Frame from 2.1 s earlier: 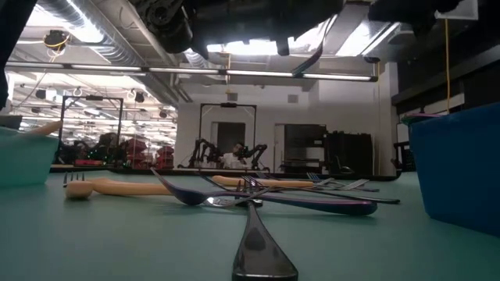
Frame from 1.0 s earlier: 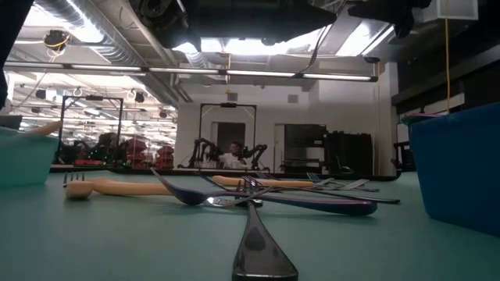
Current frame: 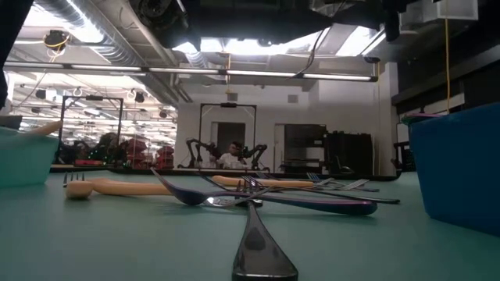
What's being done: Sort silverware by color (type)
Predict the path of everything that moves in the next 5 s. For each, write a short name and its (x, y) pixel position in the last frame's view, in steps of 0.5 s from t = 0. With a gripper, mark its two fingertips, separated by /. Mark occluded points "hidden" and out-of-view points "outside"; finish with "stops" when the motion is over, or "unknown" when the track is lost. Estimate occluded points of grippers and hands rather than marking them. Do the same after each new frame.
iridescent purple fork: (316, 45) (313, 47) (311, 48) (311, 49) (309, 51) (308, 53) (308, 53) (311, 48) (320, 43) (332, 44) (345, 30)
robot's left gripper: (329, 23)/(330, 23) (327, 25)/(328, 25) (325, 28)/(325, 28) (324, 29)/(325, 28) (324, 29)/(325, 28) (320, 35)/(322, 35) (319, 36)/(324, 34) (317, 36)/(326, 34) (314, 38)/(323, 37) (314, 39)/(323, 37) (316, 27)/(326, 25)
robot's right gripper: (325, 2)/(331, 19) (328, 11)/(331, 17) (330, 14)/(330, 14) (330, 15)/(330, 15) (330, 16)/(330, 16) (324, 25)/(324, 26) (324, 20)/(324, 20) (327, 15)/(327, 15) (338, 10)/(338, 10) (351, 10)/(351, 10) outside

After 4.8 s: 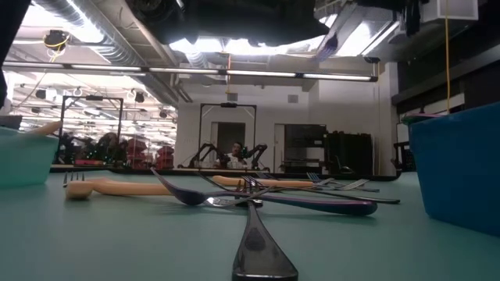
iridescent purple fork: (337, 32) (356, 27) hidden (426, 9) (436, 36) (454, 78) (457, 74) (455, 85) (437, 104) (422, 119) (422, 119)
robot's left gripper: (319, 32)/(327, 30) (304, 32)/(311, 31) (285, 61)/(289, 62) (285, 77)/(288, 75) stops
robot's right gripper: outside (364, 1)/(364, 1) outside (419, 12)/(419, 12) (463, 43)/(463, 43) outside outside outside/(491, 112) outside outside outside

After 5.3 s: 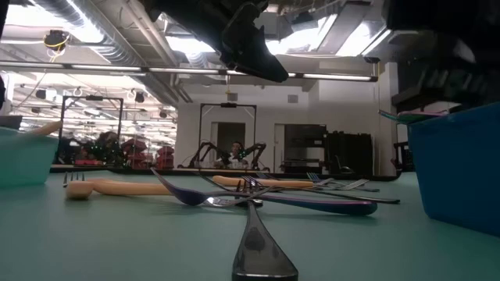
robot's right gripper: outside/(497, 69) (456, 25)/(438, 50) (422, 24)/(408, 41) (396, 60)/(388, 70) (361, 89)/(357, 93) (344, 111)/(343, 112) (343, 140)/(345, 140) (341, 154)/(342, 154) (334, 168)/(335, 168) (335, 183)/(336, 182) (336, 186)/(336, 185)

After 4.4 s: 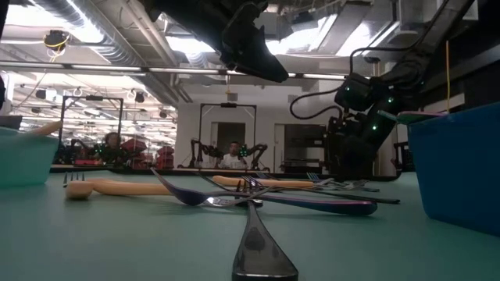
silver metal fork: (332, 186) (332, 186) (332, 186) (332, 186) (331, 185) (328, 185) (324, 184) (320, 180) (316, 174) (303, 166) (303, 182)
robot's left gripper: (283, 80)/(286, 78) (283, 80)/(286, 78) (283, 80)/(286, 78) (283, 80)/(286, 78) (283, 80)/(286, 78) (283, 80)/(286, 78) (283, 80)/(286, 78) (281, 81)/(285, 79) (267, 73)/(270, 71) (251, 43)/(253, 40) (248, 43)/(251, 35)
robot's right gripper: (335, 181)/(336, 181) (335, 186)/(336, 185) (336, 186)/(336, 186) (336, 186)/(336, 186) (333, 184)/(333, 184) (326, 180)/(327, 179) (329, 191)/(329, 191) (328, 187)/(328, 187) (325, 167)/(325, 167) (318, 144)/(318, 144) (310, 135)/(310, 135)

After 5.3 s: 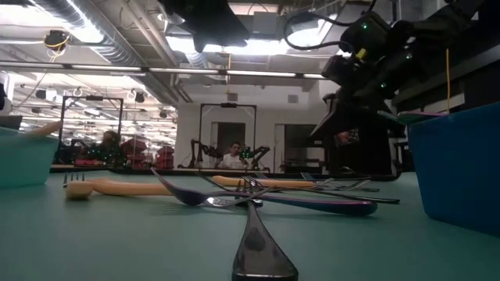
robot's left gripper: (247, 47)/(249, 39) (245, 49)/(247, 42) (245, 49)/(247, 42) (245, 49)/(247, 42) (245, 49)/(247, 42) (245, 49)/(247, 42) (245, 49)/(247, 42) (247, 58)/(250, 51) (259, 118)/(262, 118) (279, 136)/(282, 132) (284, 136)/(287, 133)
robot's right gripper: (312, 138)/(312, 138) (325, 151)/(324, 151) (342, 174)/(339, 172) (338, 188)/(336, 185) (337, 188)/(337, 187) (335, 187)/(335, 186) (319, 171)/(319, 171) stops

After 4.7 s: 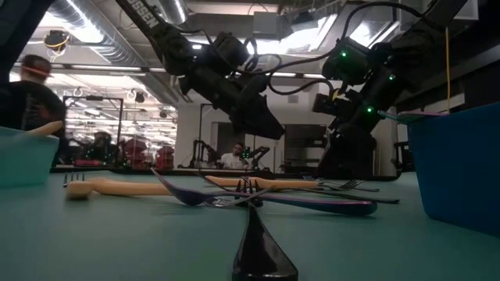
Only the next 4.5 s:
silver metal fork: (295, 181) (295, 181) (295, 181) (295, 181) (295, 181) (295, 181) (295, 181) (292, 175) (288, 168) (311, 132)
robot's left gripper: (280, 138)/(283, 134) (283, 146)/(287, 143) (288, 170)/(292, 168) (278, 184)/(281, 182) (276, 185)/(278, 184) (277, 185)/(277, 185) (277, 185)/(277, 185) (281, 183)/(281, 183) (290, 177)/(290, 177) (317, 138)/(317, 138)
robot's right gripper: (319, 171)/(319, 171) (319, 171)/(319, 171) (321, 172)/(320, 172) (321, 173)/(321, 173) (321, 173)/(321, 173) (321, 172)/(321, 171) (321, 173)/(321, 169) (323, 129)/(323, 128) (338, 84)/(339, 85) (345, 86)/(346, 88)

